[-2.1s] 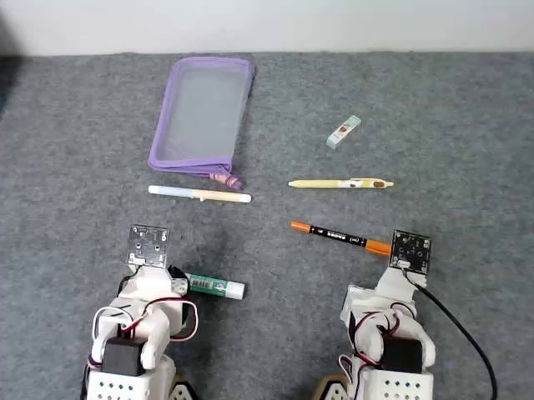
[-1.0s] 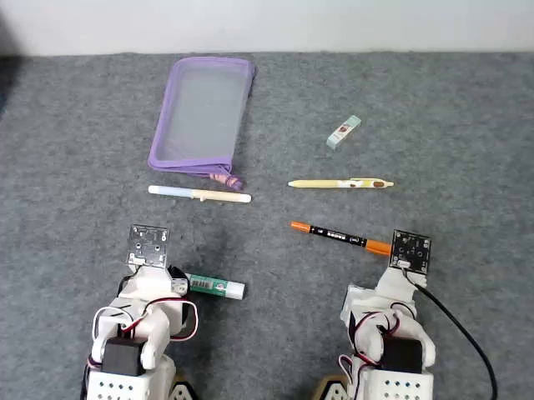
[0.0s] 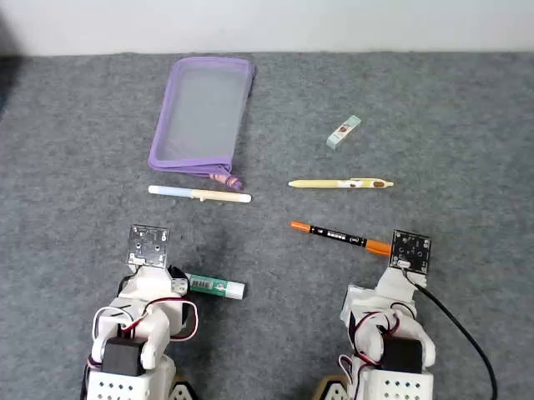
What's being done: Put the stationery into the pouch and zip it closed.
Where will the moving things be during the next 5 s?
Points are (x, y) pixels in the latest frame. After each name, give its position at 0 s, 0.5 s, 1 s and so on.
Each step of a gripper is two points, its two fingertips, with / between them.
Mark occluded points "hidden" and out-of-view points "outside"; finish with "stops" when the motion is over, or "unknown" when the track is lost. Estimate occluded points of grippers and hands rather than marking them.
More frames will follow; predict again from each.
purple mesh zipper pouch: (203, 116) (203, 116) (203, 116) (203, 116) (203, 116) (203, 116) (203, 116) (203, 116) (208, 119) (219, 139) (241, 166)
right gripper: (386, 292)/(375, 290) (373, 290)/(362, 290) (364, 287)/(351, 287) (370, 254)/(334, 252) (326, 208)/(298, 225) (276, 173)/(256, 198) (236, 160)/(219, 180) (229, 164)/(219, 173) (236, 164)/(230, 169) (247, 150)/(241, 155) (282, 167)/(272, 175)

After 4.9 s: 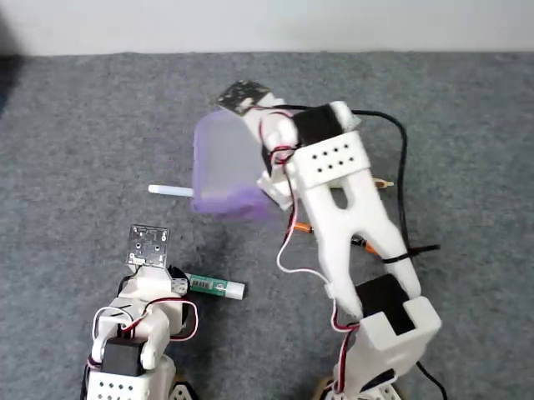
purple mesh zipper pouch: (237, 162) (257, 185) (257, 185) (253, 171) (248, 146) (248, 146) (248, 146) (248, 146) (248, 148) (249, 150) (244, 147)
pastel blue and cream pen: (199, 193) (199, 193) (199, 193) (200, 189) (201, 181) stops
right gripper: (279, 164)/(272, 170) (291, 177)/(270, 196) (305, 223)/(290, 248) (291, 215)/(279, 231) (279, 190)/(262, 209) (299, 202)/(284, 223) (302, 199)/(287, 217) (306, 196)/(291, 211) (301, 195)/(290, 206) (295, 195)/(288, 202) (279, 157)/(273, 164)

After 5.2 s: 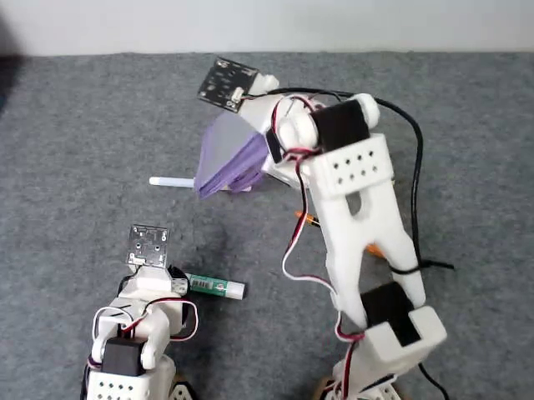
purple mesh zipper pouch: (241, 146) (244, 152) (245, 178) (241, 195) (239, 198) (239, 198) (235, 200) (232, 203) (233, 203) (242, 197) (244, 198)
pastel blue and cream pen: (200, 183) (200, 192) (201, 197) (202, 196) (202, 196) (202, 196) hidden hidden hidden hidden hidden
left gripper: (155, 272)/(167, 272) (155, 272)/(167, 272) (155, 272)/(167, 272) (157, 271)/(169, 271) (161, 271)/(172, 271) (112, 244)/(122, 243) (114, 222)/(145, 221) (141, 212)/(192, 211) (157, 215)/(199, 216) (164, 214)/(186, 216) (179, 218)/(190, 219)
right gripper: (272, 138)/(266, 145) (256, 122)/(252, 130) (245, 156)/(241, 164) (236, 184)/(232, 192) (231, 188)/(228, 197) (231, 188)/(228, 197) (226, 193)/(223, 201) (221, 199)/(217, 207) (218, 206)/(214, 214) (211, 211)/(208, 219) (213, 207)/(211, 215)

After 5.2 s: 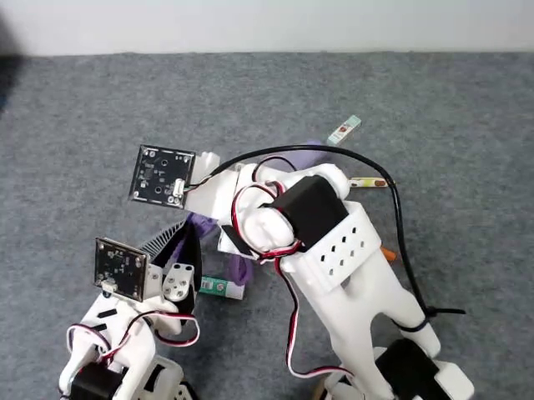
purple mesh zipper pouch: (244, 198) (227, 177) (234, 185) (237, 188) (214, 177) (224, 184) (223, 182) (223, 180) (222, 177) (221, 194) (223, 214)
left gripper: (185, 220)/(191, 220) (186, 225)/(192, 226) (101, 216)/(132, 206) (92, 204)/(106, 198) (200, 227)/(218, 229) (165, 212)/(171, 213) (161, 211)/(174, 214) (157, 209)/(178, 214) (153, 208)/(181, 214) (153, 219)/(184, 222) (146, 223)/(179, 224)
right gripper: (214, 205)/(212, 213) (197, 184)/(194, 193) (189, 183)/(186, 192) (198, 193)/(195, 201) (188, 186)/(185, 194) (193, 190)/(190, 198) (191, 192)/(189, 202) (189, 194)/(187, 206) (188, 197)/(186, 209) (188, 190)/(189, 223) (189, 190)/(197, 233)

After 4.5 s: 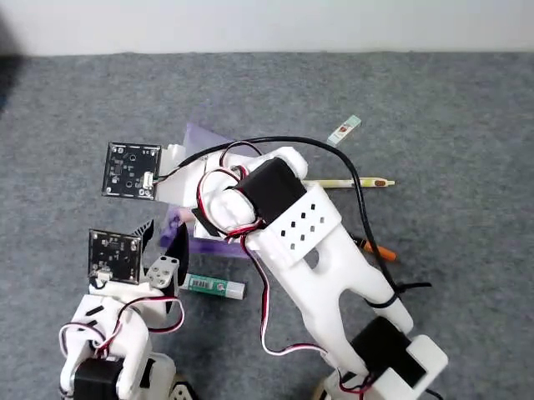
purple mesh zipper pouch: (221, 194) (223, 214) (223, 214) (223, 214) (223, 214) (222, 217) (230, 216) (233, 201) (239, 193) (241, 190) (244, 191)
left gripper: (153, 219)/(184, 222) (146, 223)/(179, 224) (48, 260)/(78, 248) (33, 275)/(51, 267) (23, 283)/(34, 277) (23, 283)/(34, 277) (23, 283)/(34, 277) (58, 258)/(110, 247) (124, 245)/(177, 242) (153, 233)/(192, 238) (159, 236)/(198, 239)
right gripper: (188, 190)/(189, 223) (189, 190)/(197, 233) (196, 198)/(208, 242) (191, 228)/(209, 261) (189, 252)/(207, 273) (193, 266)/(198, 273) (199, 253)/(203, 260) (204, 217)/(205, 224) (209, 203)/(211, 211) stops

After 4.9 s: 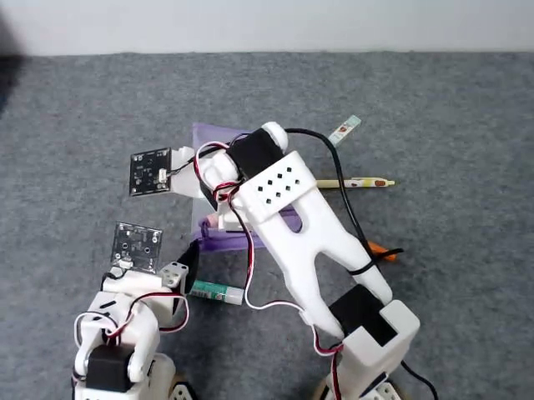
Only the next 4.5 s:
purple mesh zipper pouch: (244, 191) (243, 189) (243, 187) (237, 188) (237, 187) (224, 186) (206, 187) (198, 193) (193, 182) (167, 171)
left gripper: (159, 236)/(198, 239) (160, 235)/(198, 238) (162, 234)/(198, 236) (165, 233)/(189, 234) (178, 226)/(191, 234) (170, 226)/(179, 232) (153, 228)/(160, 230) (141, 226)/(148, 229) (133, 209)/(140, 210) (109, 197)/(116, 197)
right gripper: (212, 202)/(214, 209) (210, 202)/(212, 209) (209, 202)/(210, 209) (204, 208)/(205, 215) (199, 209)/(203, 223) (229, 196)/(232, 221) (264, 185)/(262, 217) (264, 196)/(245, 225) (228, 217)/(204, 245) (202, 225)/(181, 249)

